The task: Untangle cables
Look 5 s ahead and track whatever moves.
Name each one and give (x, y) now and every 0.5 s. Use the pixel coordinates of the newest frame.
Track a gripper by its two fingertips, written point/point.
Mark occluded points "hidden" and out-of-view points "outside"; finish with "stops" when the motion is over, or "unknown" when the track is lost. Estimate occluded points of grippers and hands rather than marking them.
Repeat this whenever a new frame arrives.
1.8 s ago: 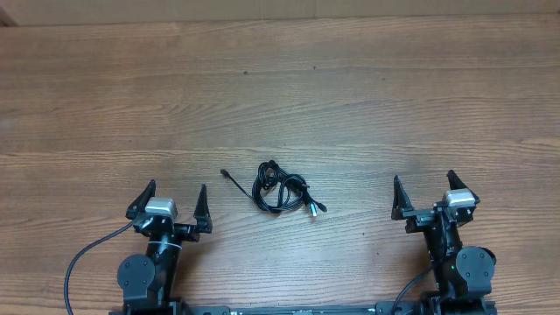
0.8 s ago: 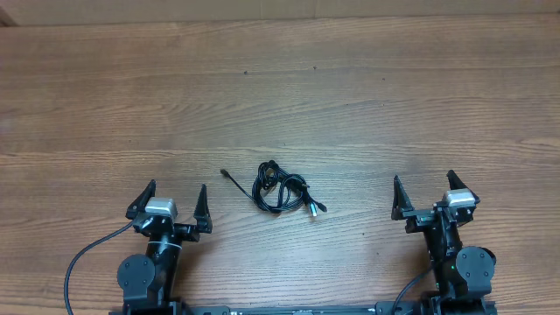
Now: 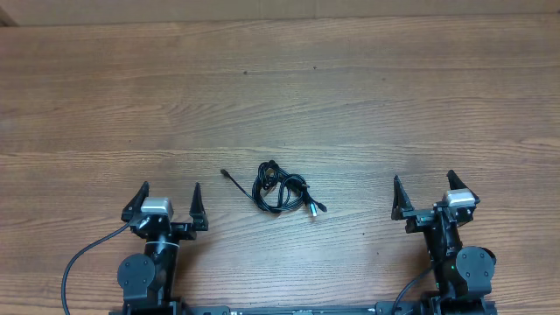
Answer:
robot's left gripper: (150, 182)/(197, 184) (145, 184)/(193, 183) (145, 184)/(192, 183) (145, 183)/(192, 183) (147, 190)/(194, 189) (154, 185)/(198, 182) (175, 184)/(215, 183) (183, 195)/(221, 192) (209, 180)/(249, 185) (245, 183)/(284, 197) (249, 184)/(289, 197)

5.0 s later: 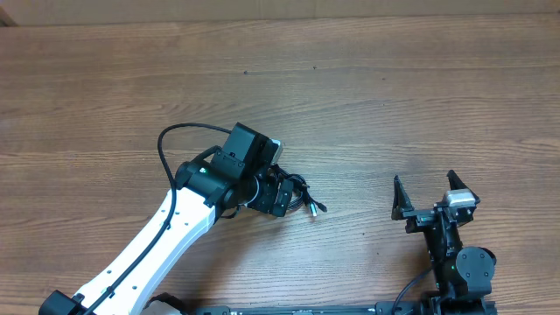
robot's left gripper: (249, 184)/(289, 197) (257, 193)/(299, 199) (256, 200)/(298, 202) (250, 200)/(292, 202) (246, 197)/(288, 199) (242, 194)/(285, 196) (241, 195)/(283, 197) (241, 196)/(283, 198) (242, 195)/(283, 197) (242, 191)/(284, 193) (239, 186)/(280, 188)

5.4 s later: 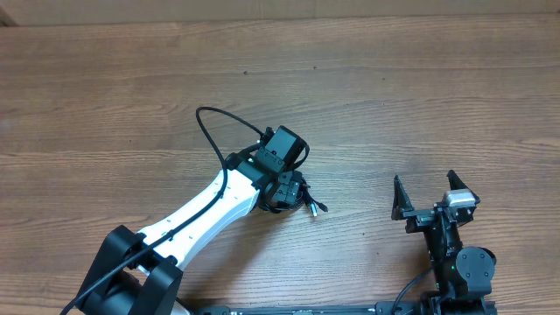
tangled black cable bundle: (279, 188) (279, 188) (279, 188) (279, 188) (279, 188) (279, 188) (279, 188) (279, 188) (283, 188) (286, 184) (290, 176)
robot's left gripper: (245, 171)/(285, 182) (246, 170)/(285, 184) (246, 170)/(285, 184) (247, 172)/(285, 186) (247, 173)/(285, 187) (249, 171)/(287, 184) (250, 170)/(288, 183) (250, 170)/(288, 183) (260, 172)/(278, 179) (268, 176)/(269, 176) (280, 145)/(281, 146)

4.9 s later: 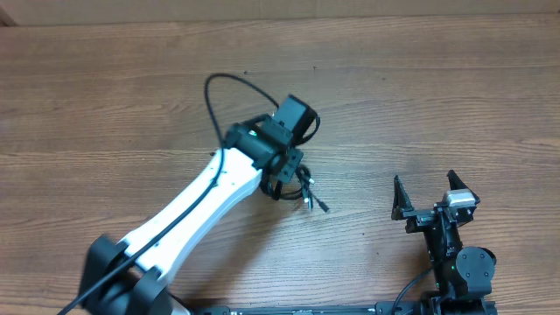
tangled black cable bundle: (286, 178) (296, 174) (298, 172) (308, 170) (325, 190) (348, 206) (361, 208) (369, 211) (376, 205) (375, 207) (366, 212)
robot's left gripper: (273, 155)/(274, 155) (286, 147)/(287, 148) (288, 147)/(288, 147) (295, 134)/(296, 135) (332, 160)/(332, 160) (354, 172)/(354, 172) (371, 178)/(371, 178) (379, 182)/(379, 183) (385, 187)/(385, 187) (390, 211)/(389, 214) (391, 230)/(390, 232)
robot's right gripper: (399, 178)/(447, 171) (399, 178)/(447, 171) (391, 181)/(433, 171) (385, 203)/(425, 183) (374, 214)/(408, 187) (384, 205)/(405, 194) (383, 208)/(400, 198) (392, 204)/(394, 203) (400, 201)/(401, 201) (407, 198)/(408, 198) (440, 183)/(451, 185)

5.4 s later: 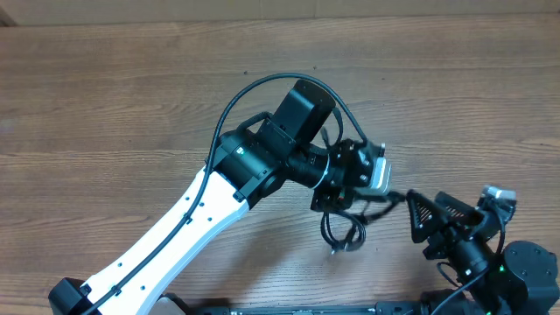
tangled black cable bundle: (358, 216) (372, 192) (387, 210) (366, 216) (359, 214) (351, 217) (343, 220) (341, 222) (338, 218) stops
robot's left gripper: (386, 198)/(386, 198) (396, 170)/(396, 171) (406, 201)/(405, 203) (399, 211)/(398, 212) (383, 164)/(383, 164) (371, 174)/(371, 174) (368, 199)/(368, 199) (371, 203)/(371, 204) (373, 192)/(373, 196) (377, 188)/(377, 188) (371, 194)/(371, 195)
robot's right gripper: (409, 193)/(434, 194) (396, 201)/(418, 198) (399, 198)/(424, 199) (424, 192)/(454, 204) (415, 192)/(446, 203) (399, 197)/(423, 195) (376, 212)/(398, 192) (382, 205)/(382, 205) (379, 209)/(379, 209) (377, 213)/(377, 213) (374, 216)/(374, 216)

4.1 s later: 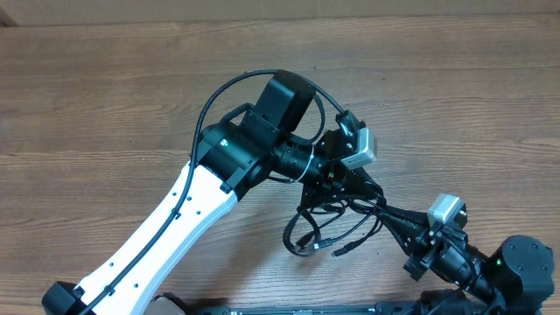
tangled black cable bundle: (337, 217) (337, 219) (338, 215) (338, 202) (339, 183) (314, 176) (344, 191) (360, 199) (357, 197) (350, 201) (347, 218)
robot's left gripper: (376, 188)/(375, 193) (377, 188)/(377, 188) (371, 194)/(371, 194) (366, 157)/(366, 158) (353, 142)/(354, 142) (333, 133)/(333, 134) (367, 171)/(367, 171) (378, 178)/(378, 179) (381, 183)/(381, 183) (377, 181)/(380, 196) (358, 194)/(363, 209)
robot's right gripper: (379, 210)/(379, 210) (377, 213)/(377, 213) (374, 216)/(374, 216) (372, 219)/(372, 218) (372, 220)/(372, 220) (371, 221)/(374, 218) (369, 223)/(392, 198) (370, 220)/(392, 197) (380, 209)/(382, 207) stops

